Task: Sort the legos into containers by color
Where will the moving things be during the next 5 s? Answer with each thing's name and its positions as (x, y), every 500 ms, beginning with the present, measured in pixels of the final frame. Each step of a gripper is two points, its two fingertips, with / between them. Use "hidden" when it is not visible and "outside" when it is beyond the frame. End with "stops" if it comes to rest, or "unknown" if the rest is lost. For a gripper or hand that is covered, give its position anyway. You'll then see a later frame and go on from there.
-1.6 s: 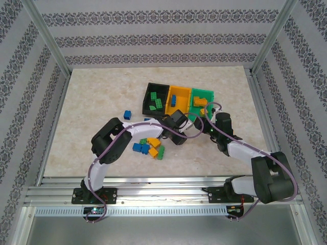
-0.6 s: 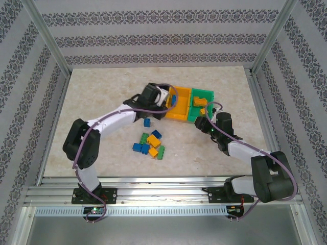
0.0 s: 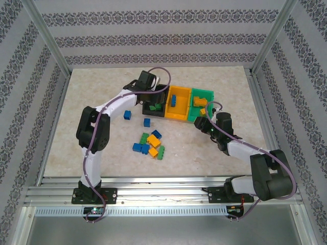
blue brick: (156, 134) (156, 134) (156, 134) (156, 134) (156, 134) (157, 134) (159, 133) hidden (165, 130) stops
robot's left gripper: (150, 94)/(160, 97) (143, 111)/(154, 114) (137, 126)/(148, 129) (137, 137)/(147, 140) (140, 143)/(150, 146) (147, 140)/(158, 144) (148, 141)/(160, 145) (152, 135)/(166, 140) (150, 131)/(163, 137) (146, 129)/(159, 133) (151, 131)/(160, 134)

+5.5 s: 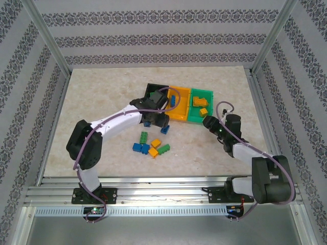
yellow square brick: hidden (177, 126) (177, 154) (177, 154) (177, 154) (177, 155) (177, 155) hidden hidden hidden (196, 114)
robot's left gripper: (155, 120)/(164, 122) (184, 98)/(193, 101) (178, 112)/(189, 117) (170, 145)/(182, 153) (174, 147)/(184, 153) (174, 151)/(183, 157) (175, 151)/(181, 155) (193, 109)/(200, 112) (182, 109)/(193, 115) (148, 139)/(160, 145) (154, 138)/(164, 144)

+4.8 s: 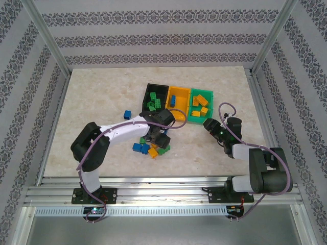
yellow square brick: (156, 143) (155, 145) hidden hidden hidden (196, 108) stops
robot's left gripper: (152, 139)/(163, 145) (153, 141)/(160, 145) (159, 137)/(163, 139) (192, 109)/(196, 111) (186, 109)/(196, 114) (159, 130)/(170, 136) (148, 145)/(158, 153) (152, 146)/(160, 156) (152, 147)/(157, 154) (149, 151)/(154, 158) (154, 144)/(158, 149)

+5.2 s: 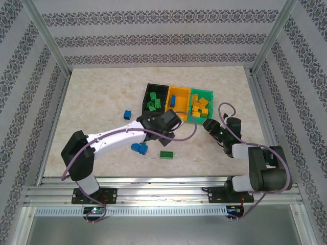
yellow square brick: hidden hidden (154, 150) (149, 156) hidden hidden hidden (197, 111) hidden (197, 112) (197, 112)
robot's left gripper: (164, 132)/(168, 136) (195, 102)/(198, 105) (184, 102)/(190, 107) (133, 110)/(141, 111) (123, 121)/(130, 122) (123, 124)/(130, 125) stops
robot's right gripper: (204, 122)/(209, 126) (204, 122)/(209, 126) (198, 121)/(203, 125) (154, 149)/(161, 145) (147, 157)/(153, 150) (147, 162)/(152, 155) (156, 136)/(162, 133) (194, 106)/(201, 107) (177, 115)/(188, 114) (167, 158)/(178, 151) (162, 162)/(173, 153)

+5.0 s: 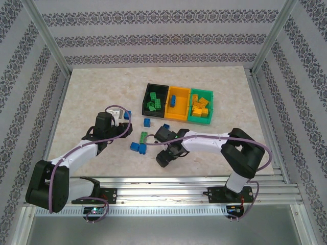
long green brick: (144, 138) (144, 138) (144, 138) (144, 138) (144, 138) (145, 138) (146, 138) (149, 125) (151, 112) (154, 100) (154, 100)
robot's left gripper: (123, 125)/(130, 125) (123, 125)/(131, 126) (122, 125)/(130, 125) (122, 124)/(129, 124) (122, 124)/(129, 124) (120, 123)/(128, 123) stops
robot's right gripper: (162, 162)/(173, 153) (162, 154)/(167, 150) (154, 120)/(158, 119) (154, 97)/(164, 96) (145, 124)/(154, 120) (139, 139)/(150, 136) (142, 137)/(148, 135) (147, 118)/(152, 117) (147, 95)/(158, 94) (154, 119)/(165, 117) (161, 128)/(172, 126)

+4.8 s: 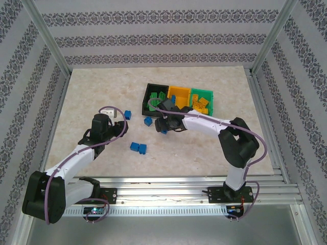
blue brick: (165, 129) hidden hidden hidden hidden hidden hidden hidden hidden hidden (179, 105)
robot's left gripper: (117, 123)/(125, 123) (118, 123)/(126, 123) (118, 123)/(126, 123) (118, 123)/(126, 123) (118, 123)/(126, 123) (118, 123)/(126, 123) (121, 124)/(129, 124) (129, 128)/(136, 127) (136, 127)/(144, 128) (142, 119)/(151, 120) (145, 120)/(151, 121)
robot's right gripper: (160, 126)/(171, 124) (162, 130)/(170, 129) (161, 129)/(170, 128) (160, 128)/(170, 125) (160, 128)/(165, 126) (161, 125)/(165, 124) (174, 102)/(181, 103) (171, 115)/(180, 115) (180, 123)/(190, 122) (181, 128)/(191, 126) (179, 125)/(188, 123)

